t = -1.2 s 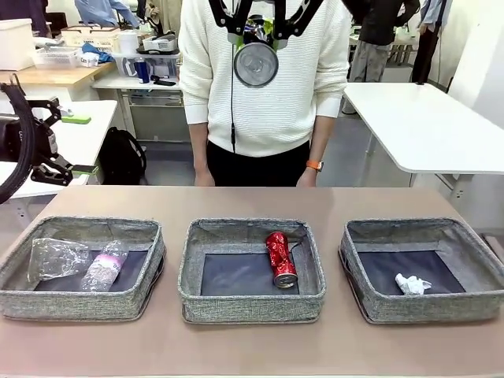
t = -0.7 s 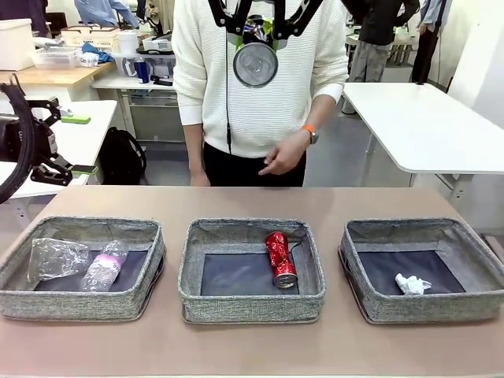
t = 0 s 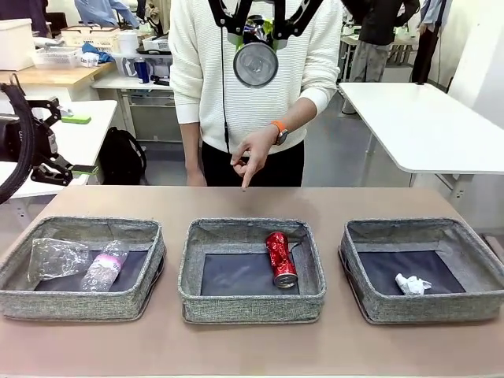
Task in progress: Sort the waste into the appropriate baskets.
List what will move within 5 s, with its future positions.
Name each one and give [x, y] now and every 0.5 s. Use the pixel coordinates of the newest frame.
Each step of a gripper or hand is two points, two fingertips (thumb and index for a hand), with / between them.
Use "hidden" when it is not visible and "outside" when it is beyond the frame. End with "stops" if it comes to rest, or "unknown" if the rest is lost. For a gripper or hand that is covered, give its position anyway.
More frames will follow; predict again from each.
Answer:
crushed black and green can: [256, 54] [256, 54] [272, 143] [269, 195] [262, 245] [246, 276] [253, 276] stops
hand on the left: [206, 195]/[201, 208] [206, 195]/[200, 208] [206, 195]/[200, 208] [206, 195]/[201, 208] [207, 195]/[202, 208] [206, 195]/[201, 208] [202, 196]/[197, 208] [193, 197]/[187, 209] [185, 197]/[179, 209] stops
hand on the right: [232, 164]/[243, 190] [232, 164]/[243, 190] [232, 164]/[244, 191] [234, 164]/[245, 191] [235, 164]/[247, 191] [238, 162]/[248, 189] [247, 160]/[251, 183] outside [275, 197]/[279, 210] stops
robot's right gripper: [267, 65]/[241, 62] [267, 65]/[241, 62] [278, 143]/[257, 144] [274, 230]/[258, 231] [272, 232]/[247, 233] [277, 230]/[244, 231] [282, 227]/[242, 228] [285, 193]/[241, 172] [355, 182]/[359, 126] [434, 179]/[458, 129] [429, 184]/[452, 135]

